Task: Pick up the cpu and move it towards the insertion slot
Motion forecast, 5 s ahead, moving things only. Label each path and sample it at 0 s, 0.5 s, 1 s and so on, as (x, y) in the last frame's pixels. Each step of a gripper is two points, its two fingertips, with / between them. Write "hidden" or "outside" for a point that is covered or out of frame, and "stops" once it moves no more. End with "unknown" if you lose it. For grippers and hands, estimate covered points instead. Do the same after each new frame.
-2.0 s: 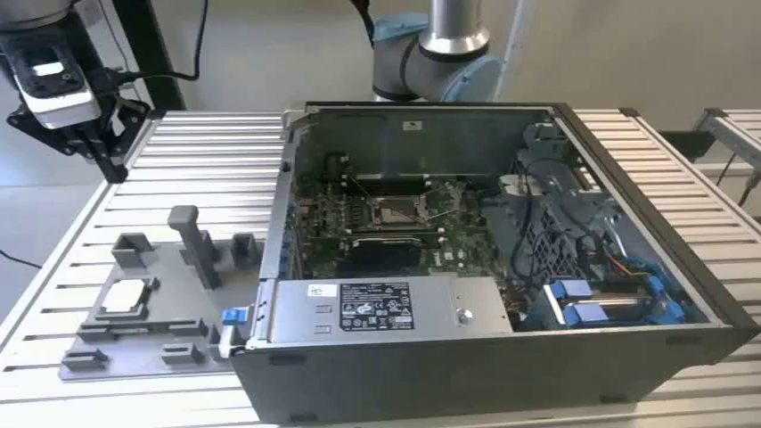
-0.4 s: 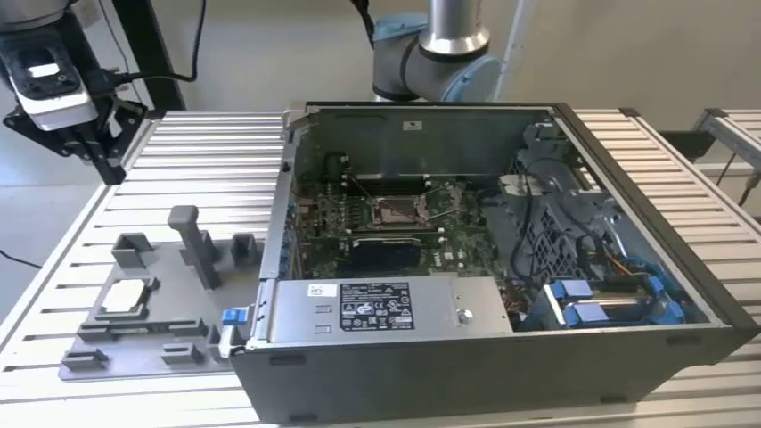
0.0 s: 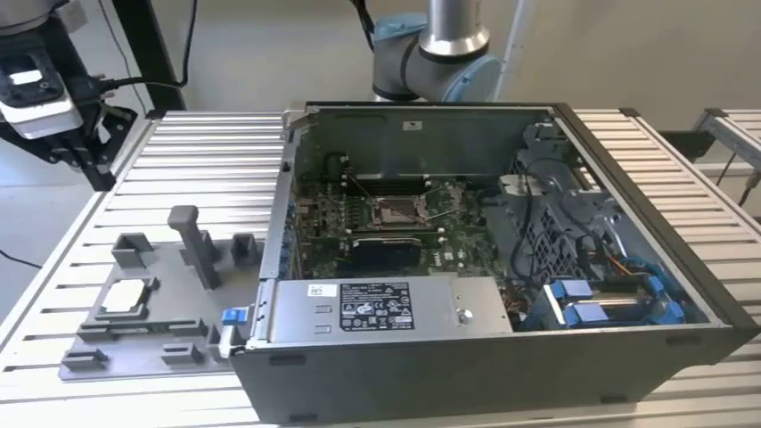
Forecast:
black two-finger gripper: (101, 190)/(109, 189) (92, 197)/(101, 196) (86, 202)/(95, 200) (82, 204)/(90, 203) (77, 204)/(94, 202) (71, 203)/(98, 202) (66, 202)/(102, 201) (61, 201)/(106, 200) (59, 202)/(109, 201) stops

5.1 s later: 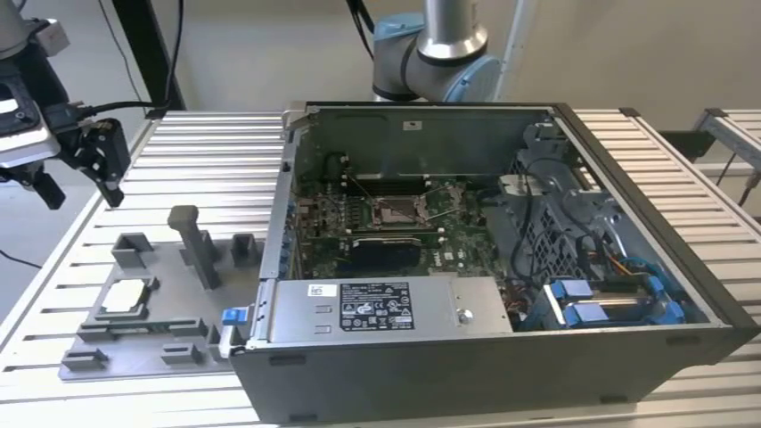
black two-finger gripper: (59, 207)/(113, 206) (62, 211)/(116, 210) (66, 215)/(119, 214) (69, 219)/(121, 218) (71, 223)/(122, 222) (74, 228)/(125, 226) (77, 233)/(127, 231) (80, 238)/(130, 236) (83, 242)/(133, 240) (87, 247)/(137, 244) (91, 251)/(140, 249)

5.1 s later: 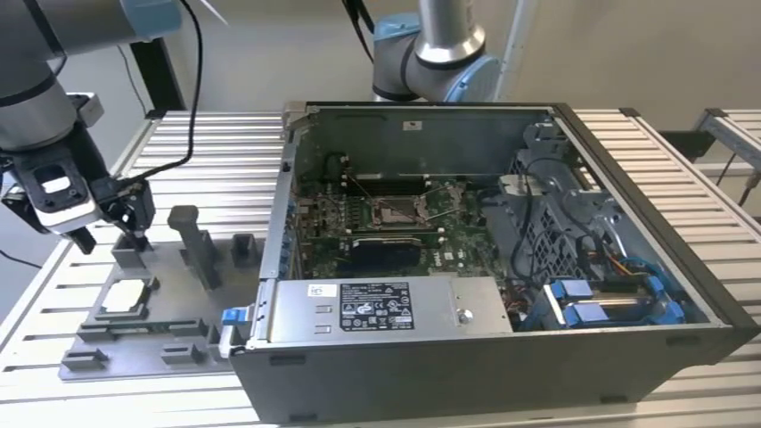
black two-finger gripper: (92, 252)/(140, 250) (90, 259)/(139, 257) (89, 267)/(138, 264) (88, 274)/(137, 272) (89, 279)/(137, 277) (89, 283)/(138, 280) (90, 286)/(138, 284) (91, 290)/(139, 287) (93, 293)/(140, 291) (95, 296)/(142, 294) (97, 299)/(144, 297)

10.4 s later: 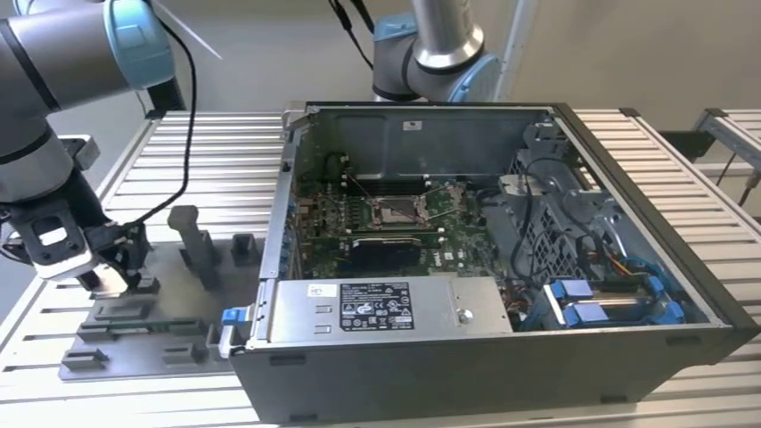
square silver CPU: (112, 281) (104, 271) (96, 261) (86, 250) (76, 238) (66, 227) (56, 215) (46, 202) (35, 190) (24, 175) (19, 168)
black two-finger gripper: (94, 287)/(131, 285) (87, 278)/(125, 277) (80, 269)/(119, 268) (70, 257)/(111, 256) (59, 245)/(102, 244) (49, 232)/(93, 231) (38, 220)/(84, 219) (27, 206)/(75, 205) (15, 192)/(66, 192) (4, 178)/(57, 179) (1, 172)/(53, 173)

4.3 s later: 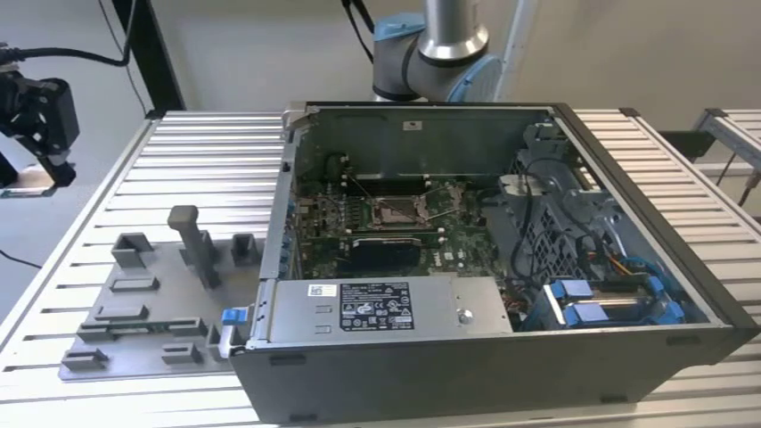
square silver CPU: (29, 182) (20, 170) (18, 166) (25, 166) (50, 165) (73, 165) (95, 164) (120, 163) (147, 162) (167, 161) (177, 160)
black two-finger gripper: (8, 184)/(61, 184) (2, 173)/(54, 175) (0, 170)/(51, 171) (7, 170)/(58, 171) (29, 170)/(81, 170) (51, 169)/(103, 169) (74, 169)/(125, 169) (99, 169)/(149, 169) (126, 168)/(176, 169) (145, 168)/(195, 168) (155, 168)/(204, 168)

